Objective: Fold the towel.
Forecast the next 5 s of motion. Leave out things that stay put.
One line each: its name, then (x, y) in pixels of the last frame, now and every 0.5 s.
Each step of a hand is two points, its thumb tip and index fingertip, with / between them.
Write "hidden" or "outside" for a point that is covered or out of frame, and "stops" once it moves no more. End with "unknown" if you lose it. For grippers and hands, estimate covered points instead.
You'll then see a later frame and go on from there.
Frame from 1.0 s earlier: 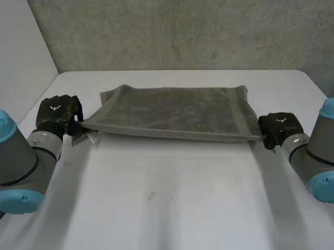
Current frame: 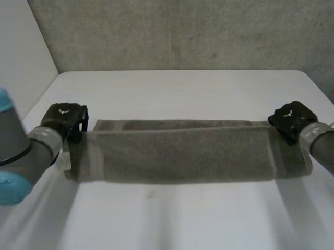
gray towel: (187, 151) (188, 147) (190, 144) (190, 143) (208, 145) (234, 151) (204, 149) (204, 149) (190, 151) (184, 152) (184, 152)
left robot hand: (79, 139)/(85, 130) (85, 133)/(89, 105) (92, 127)/(94, 81) (94, 149)/(94, 96) (96, 154)/(97, 101) (97, 155)/(97, 102) (97, 155)/(97, 102) (98, 158)/(99, 105) (99, 148)/(100, 92) (98, 136)/(99, 78) (97, 123)/(98, 63)
right robot hand: (282, 134)/(271, 121) (286, 126)/(276, 100) (291, 118)/(281, 78) (294, 160)/(285, 138) (322, 152)/(315, 136) (316, 108)/(311, 100) (163, 176)/(142, 153) (260, 179)/(248, 153) (191, 174)/(172, 149) (183, 157)/(166, 126) (217, 132)/(205, 90)

